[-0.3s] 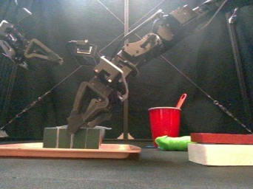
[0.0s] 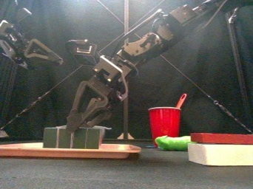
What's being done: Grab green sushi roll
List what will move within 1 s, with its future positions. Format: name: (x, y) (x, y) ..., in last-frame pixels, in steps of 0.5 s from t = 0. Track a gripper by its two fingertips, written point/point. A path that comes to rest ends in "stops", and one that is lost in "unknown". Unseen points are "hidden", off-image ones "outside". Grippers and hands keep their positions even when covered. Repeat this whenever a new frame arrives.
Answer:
right gripper: (69, 133)/(79, 133) (74, 146)/(82, 141) (72, 147)/(77, 143)

